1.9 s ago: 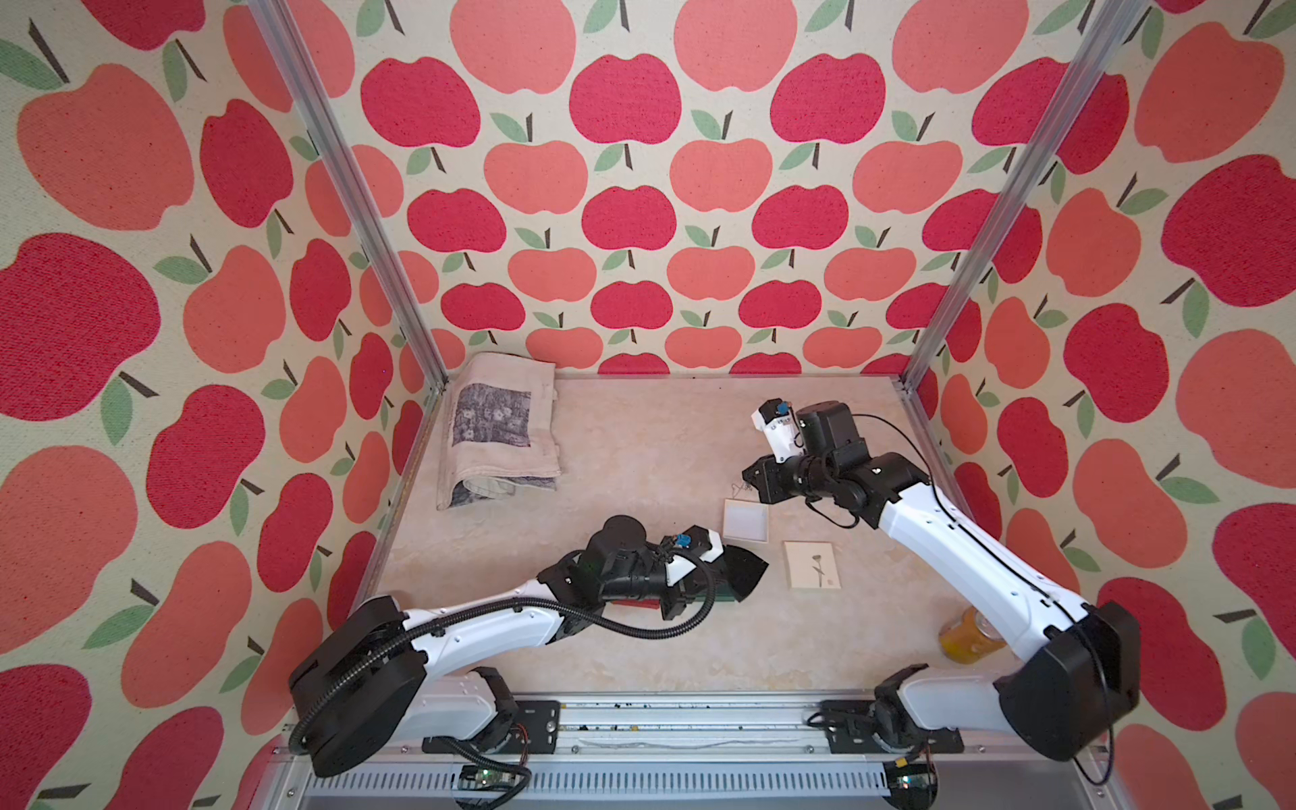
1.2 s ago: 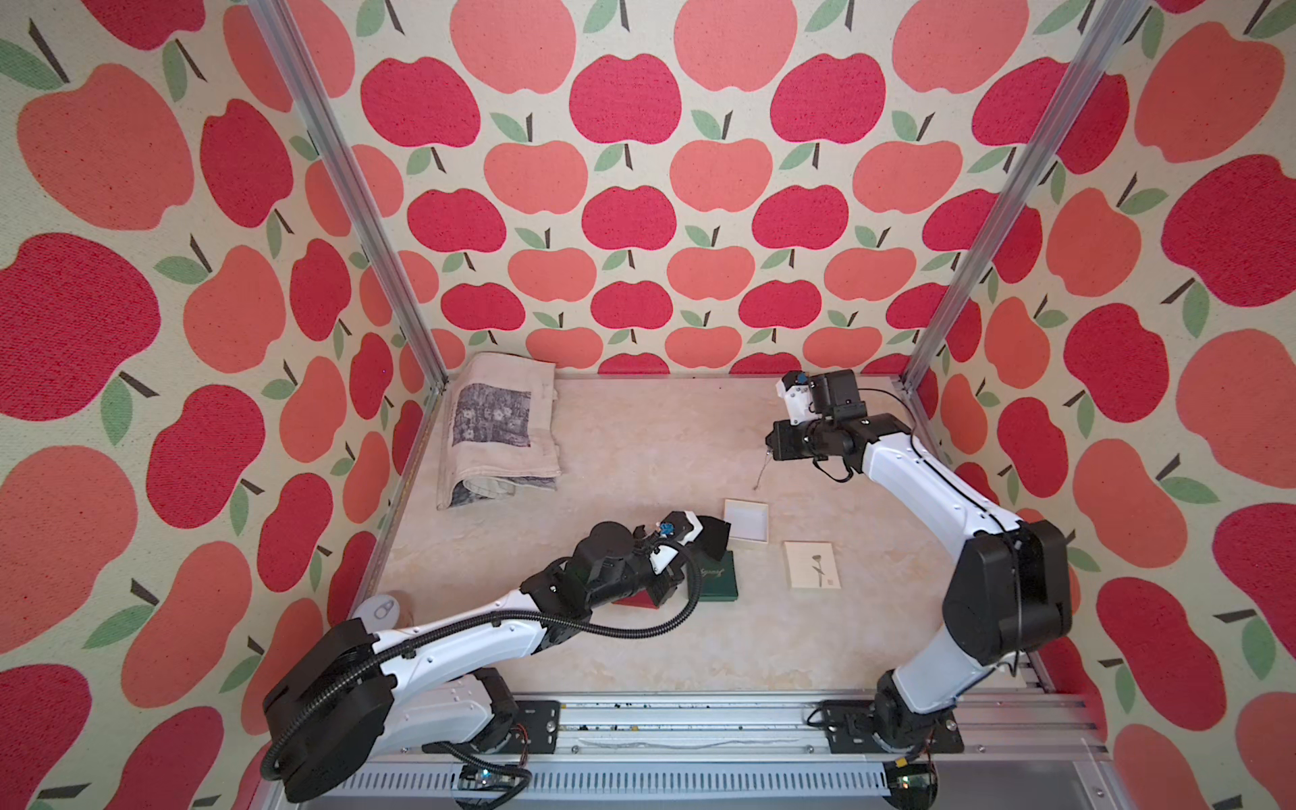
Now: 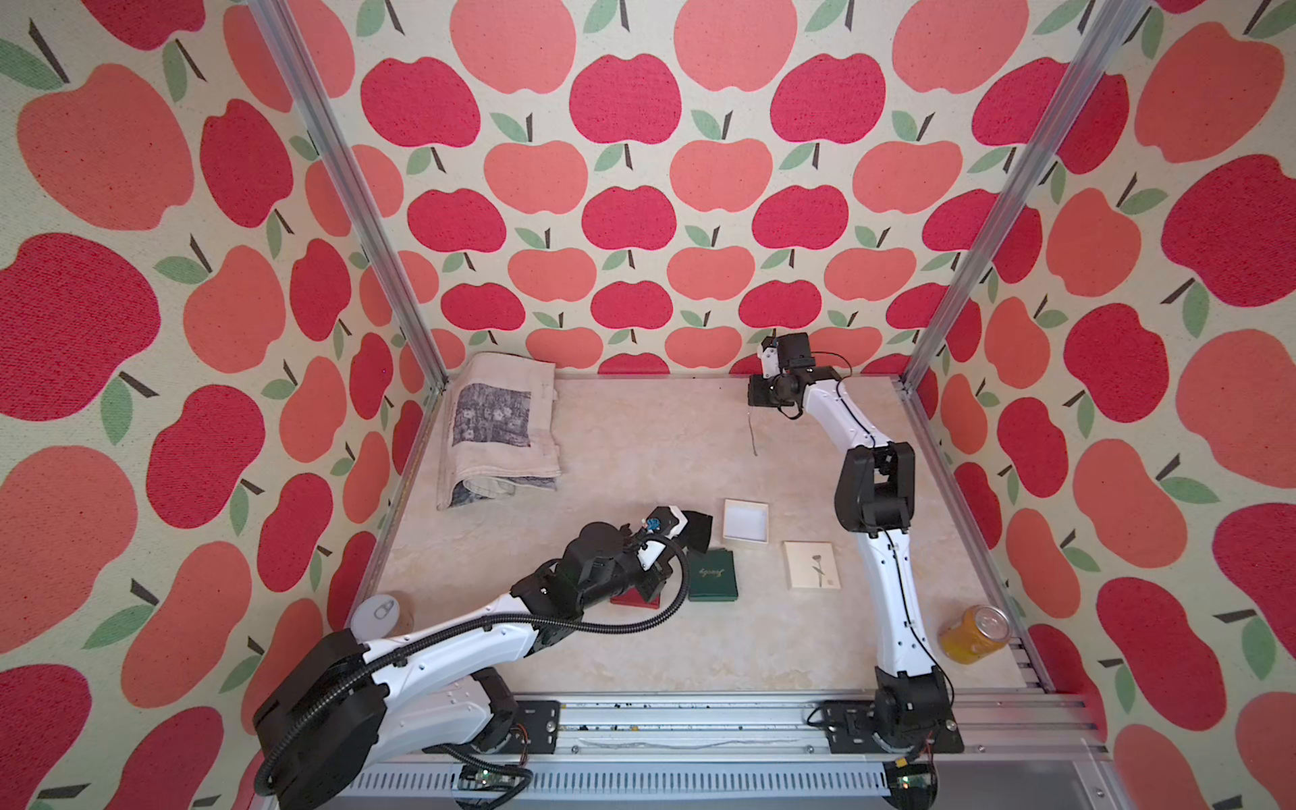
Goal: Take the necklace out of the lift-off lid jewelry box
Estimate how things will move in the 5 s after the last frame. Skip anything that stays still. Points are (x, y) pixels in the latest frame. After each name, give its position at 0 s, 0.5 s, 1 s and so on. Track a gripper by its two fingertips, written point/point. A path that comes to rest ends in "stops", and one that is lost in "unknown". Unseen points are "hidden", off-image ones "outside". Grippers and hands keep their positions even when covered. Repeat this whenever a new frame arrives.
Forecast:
black foam insert: (695, 531) (691, 529) (702, 514) (717, 504) (731, 501) (745, 498) (745, 503) (745, 508) stops
robot's left gripper: (683, 541)/(685, 543) (679, 540)/(681, 542) (687, 530)/(689, 532) (710, 511)/(712, 512) (728, 504)/(730, 506) (739, 506)/(741, 508) (738, 509)/(744, 515) (719, 510)/(733, 524) (707, 507)/(712, 511) stops
robot's right gripper: (749, 393)/(752, 393) (750, 394)/(761, 396) (757, 426)/(774, 430) (745, 484)/(768, 491) (739, 494)/(761, 502) (738, 493)/(758, 502) (743, 497)/(747, 499) (749, 507)/(752, 508) (746, 514)/(749, 515) (744, 514)/(747, 515) (736, 514)/(739, 515)

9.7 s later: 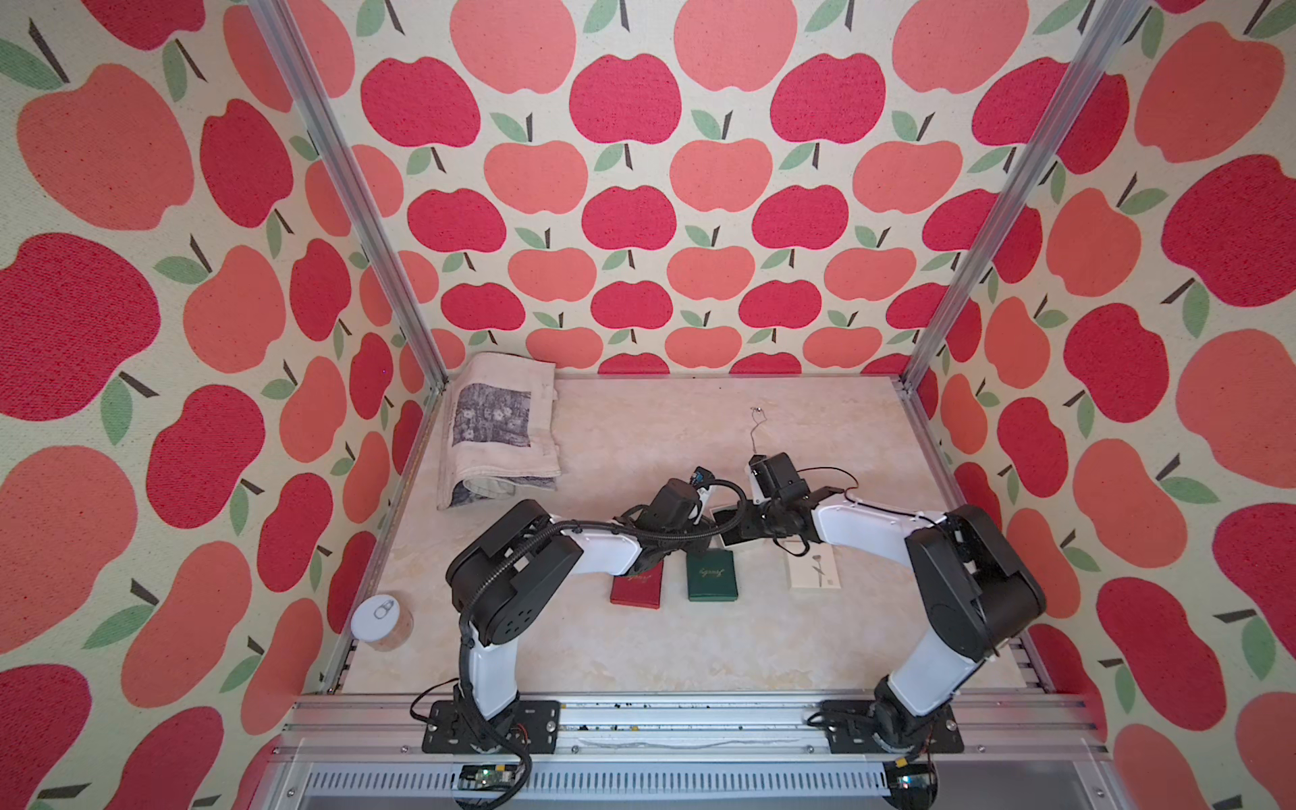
cream lid with flower print: (812, 565) (812, 565) (812, 565) (812, 565) (812, 565) (812, 565) (812, 565) (812, 565) (814, 561) (808, 544) (780, 522)
robot's left gripper: (709, 523)/(710, 524) (712, 525)/(712, 525) (713, 525)/(714, 526) (716, 524)/(717, 525) (718, 522)/(720, 524) (700, 511)/(720, 527) (688, 525)/(714, 555) (682, 529)/(710, 564) stops
robot's right gripper: (737, 522)/(747, 522) (740, 512)/(755, 512) (734, 519)/(745, 518) (740, 523)/(751, 524) (756, 526)/(768, 527) (785, 536)/(826, 538) (789, 567)/(841, 570) (787, 565)/(836, 570) (791, 565)/(837, 570) (791, 544)/(836, 549) (757, 520)/(799, 522)

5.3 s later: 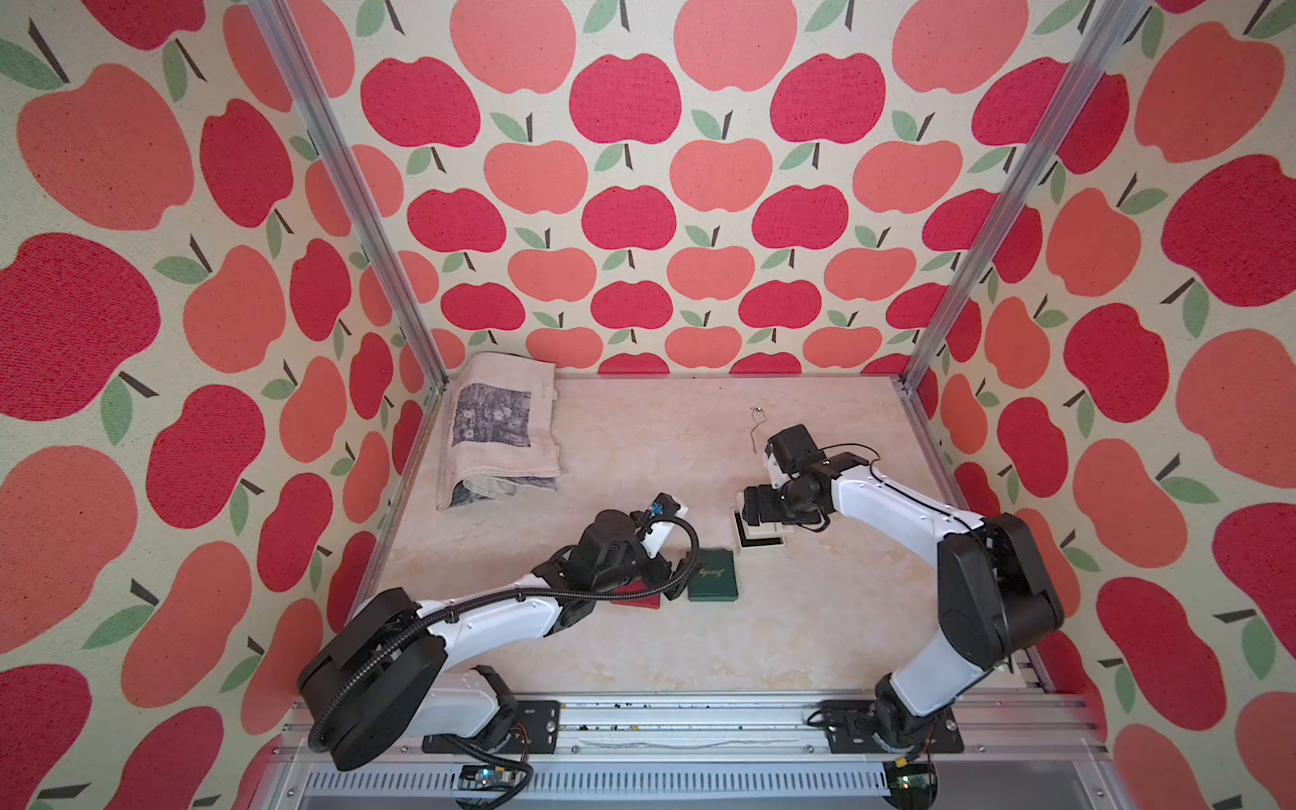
robot's left gripper: (671, 525)/(705, 561) (669, 528)/(703, 565) (668, 532)/(702, 568) (674, 527)/(708, 562) (675, 530)/(708, 565) (677, 530)/(710, 565) (685, 524)/(714, 554) (695, 509)/(711, 519) (717, 526)/(726, 532) stops

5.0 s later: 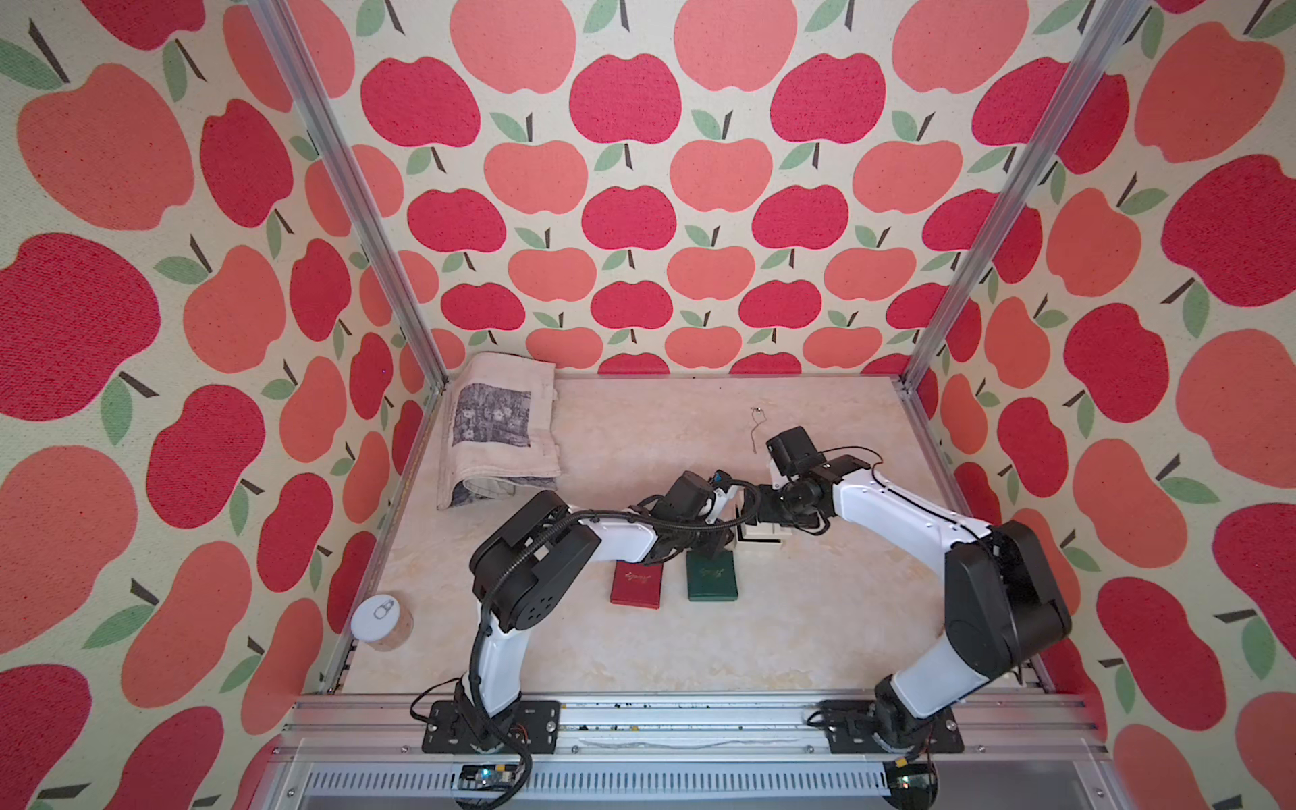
cream jewelry box base: (757, 529) (759, 529) (762, 529) (764, 529) (765, 529) (765, 529) (764, 529) (760, 527) (757, 526) (764, 499) (766, 478)
cream lid with flower print: (765, 518) (765, 520) (765, 521) (765, 522) (765, 523) (765, 524) (764, 526) (760, 525) (757, 524) (764, 497) (766, 476)
robot's left gripper: (725, 533)/(733, 538) (726, 531)/(735, 536) (729, 533)/(736, 538) (732, 536)/(739, 540) (732, 536)/(739, 540) (732, 536)/(739, 540) (732, 536)/(739, 540) (719, 531)/(730, 537) (696, 517)/(715, 526) (685, 506)/(708, 518) (670, 508)/(699, 522)
robot's right gripper: (744, 514)/(785, 517) (743, 516)/(784, 519) (743, 517)/(784, 520) (742, 521)/(784, 523) (742, 522)/(784, 524) (742, 524)/(784, 527) (740, 526)/(782, 528) (735, 525)/(776, 527) (734, 524)/(775, 524) (751, 500)/(792, 501) (746, 475)/(785, 475)

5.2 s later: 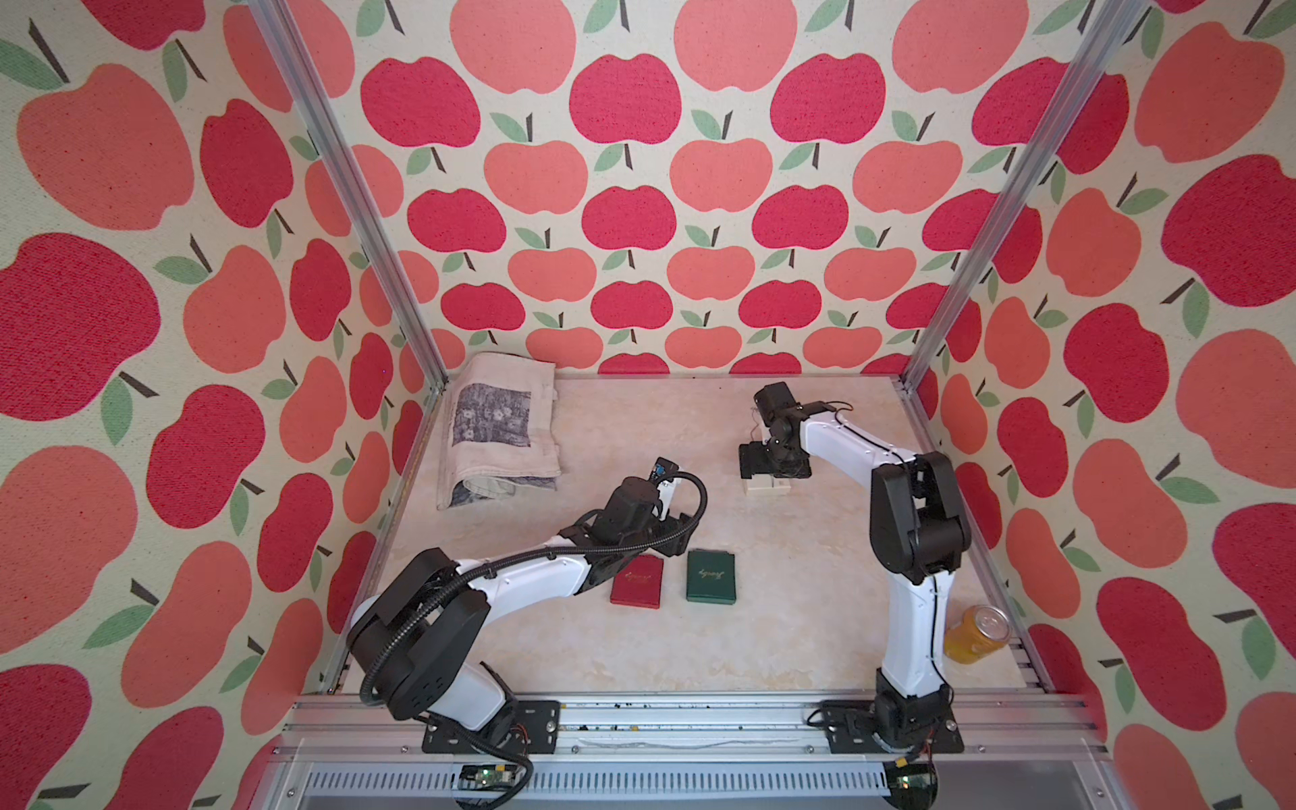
dark green jewelry box: (711, 577) (711, 577) (711, 577) (711, 577) (711, 577) (711, 577) (711, 577) (713, 577) (733, 549) (749, 518) (745, 522)
robot's left gripper: (668, 507)/(697, 521) (663, 503)/(697, 519) (654, 505)/(689, 522) (633, 519)/(670, 536) (625, 521)/(663, 540) (618, 526)/(657, 545) (617, 527)/(658, 546) (617, 527)/(658, 547) (622, 508)/(666, 533) (660, 517)/(692, 556) (701, 519)/(725, 569)
robot's right gripper: (745, 473)/(786, 473) (750, 466)/(795, 465) (739, 501)/(786, 497) (700, 560)/(748, 551) (687, 570)/(737, 562) (684, 571)/(735, 563) (688, 575)/(739, 568) (689, 579)/(735, 571) (710, 550)/(753, 544) (730, 522)/(769, 510) (727, 528)/(763, 514)

